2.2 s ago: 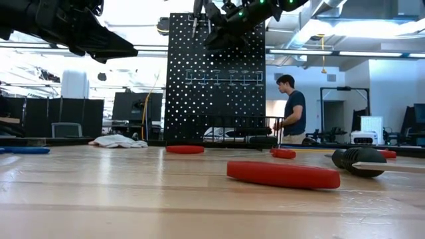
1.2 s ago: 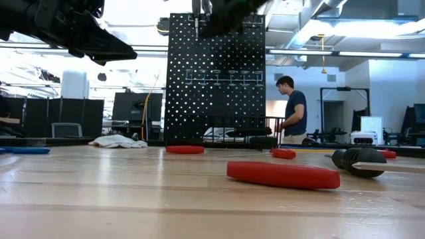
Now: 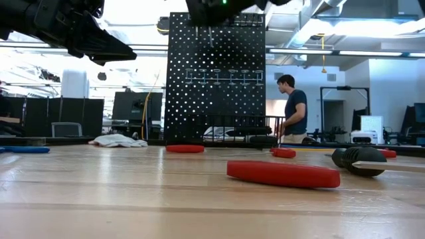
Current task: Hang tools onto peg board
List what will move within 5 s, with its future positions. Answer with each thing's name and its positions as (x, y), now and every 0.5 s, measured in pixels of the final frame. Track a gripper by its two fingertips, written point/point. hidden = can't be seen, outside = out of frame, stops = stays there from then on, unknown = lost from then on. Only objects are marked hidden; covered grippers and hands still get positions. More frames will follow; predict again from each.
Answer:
blue T-handle hex key: (19, 151) (19, 151) (19, 151) (19, 151) (19, 151) (37, 152) (67, 152) (73, 152) (82, 152) (109, 150) (146, 143)
red T-handle hex key: hidden hidden hidden hidden hidden hidden (93, 158) (93, 158) (100, 158) (154, 157) (191, 157)
robot's left gripper: (135, 56)/(131, 53) (134, 57)/(131, 54) (129, 76)/(124, 75) (103, 127)/(101, 129) outside outside (87, 137)/(89, 137) (91, 129)/(85, 130) (95, 157)/(77, 164) (148, 151)/(148, 151) (176, 132)/(176, 132)
robot's right gripper: (190, 27)/(190, 27) (198, 43)/(198, 43) (203, 79)/(203, 79) (197, 83)/(201, 85) (197, 88)/(205, 90) (197, 88)/(204, 89) (196, 86)/(204, 88) (196, 87)/(204, 89) (197, 87)/(204, 89) (196, 87)/(204, 89) (203, 105)/(210, 107)

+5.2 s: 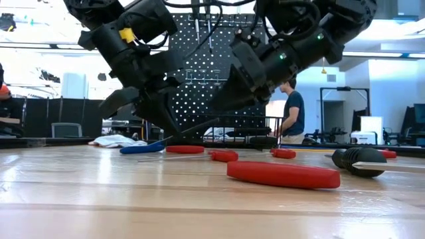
blue T-handle hex key: (161, 141) (161, 141) hidden hidden hidden hidden (257, 6) (259, 8) (260, 11) (261, 13) (261, 16)
robot's left gripper: (175, 133)/(175, 133) (176, 132)/(176, 132) (174, 133)/(174, 133) (148, 100)/(148, 100) (123, 90)/(123, 90) stops
robot's right gripper: (204, 112)/(210, 115) (196, 127)/(202, 129) (199, 133)/(199, 133) (206, 128)/(206, 128) (257, 42)/(257, 42) (284, 13)/(284, 13) (277, 5)/(278, 5) (275, 11)/(275, 11) (275, 12)/(275, 12) (276, 18)/(276, 18) (271, 22)/(271, 22)

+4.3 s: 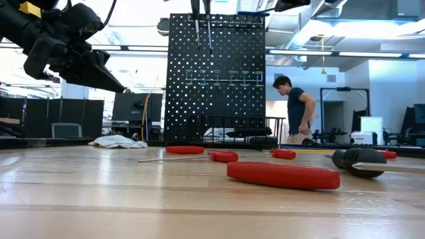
blue T-handle hex key: (260, 12) (261, 15) (261, 15) (260, 13) (259, 19) (258, 21) (257, 22) (255, 23) (254, 24) (254, 27) (253, 29)
robot's right gripper: (275, 14)/(275, 14) (273, 20)/(273, 20) (271, 18)/(272, 18) (275, 14)/(275, 14) (269, 29)/(270, 29) (263, 37)/(264, 37) (260, 46)/(261, 46) (262, 49)/(264, 48) (267, 48)/(269, 47) (260, 53)/(268, 49) (253, 61)/(264, 54)

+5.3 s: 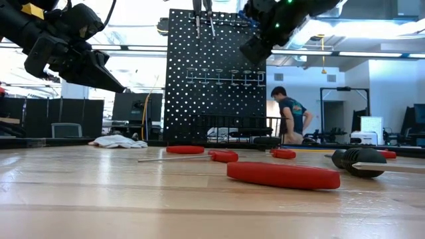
robot's left gripper: (122, 89)/(122, 89) (122, 89)/(122, 89) (123, 88)/(123, 88) (121, 91)/(121, 91) stops
robot's right gripper: (250, 59)/(261, 49) (246, 46)/(254, 37) outside (236, 1)/(236, 1) (258, 52)/(258, 52) (240, 53)/(249, 55) (243, 59)/(248, 59) (246, 66)/(250, 65) (250, 55)/(261, 52) (265, 65)/(273, 64) (322, 146)/(302, 137)

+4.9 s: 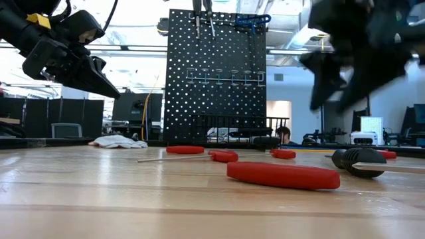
large red T-handle hex key: (283, 174) (283, 174) (263, 175) (256, 177) stops
black ribbed-handle screwdriver: (357, 161) (359, 161) (256, 133) (224, 3) (224, 3) (224, 3) (222, 2) (222, 3) stops
robot's right gripper: (320, 125)/(300, 120) (325, 178)/(308, 172) (282, 157)/(281, 157) (192, 29)/(192, 29) (217, 20)/(217, 20) (220, 22)/(220, 23) (219, 22)/(220, 22) (219, 29)/(219, 29) (218, 30)/(220, 31) (213, 38)/(219, 40) (219, 33)/(225, 35)

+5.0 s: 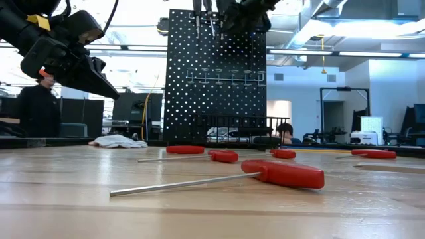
long blue-handled screwdriver: (415, 169) (415, 169) (415, 169) (415, 169) (415, 169) (415, 169) (415, 169) (415, 169) (415, 169) (415, 169) (339, 131)
robot's left gripper: (118, 95)/(118, 95) (119, 94)/(119, 94) (119, 94)/(119, 94) (119, 94)/(119, 94) (119, 94)/(119, 94) (119, 94)/(119, 94) (116, 94)/(116, 94) (118, 88)/(118, 88) (125, 76)/(125, 76) (132, 68)/(132, 68) (120, 67)/(120, 67)
robot's right gripper: (219, 33)/(225, 35) (208, 41)/(208, 41) (194, 33)/(195, 33) (197, 43)/(197, 43) (192, 30)/(192, 30) (195, 46)/(196, 46) (203, 26)/(203, 26) (312, 98)/(312, 98) (368, 134)/(342, 142) (375, 206)/(356, 199) (263, 106)/(263, 106)

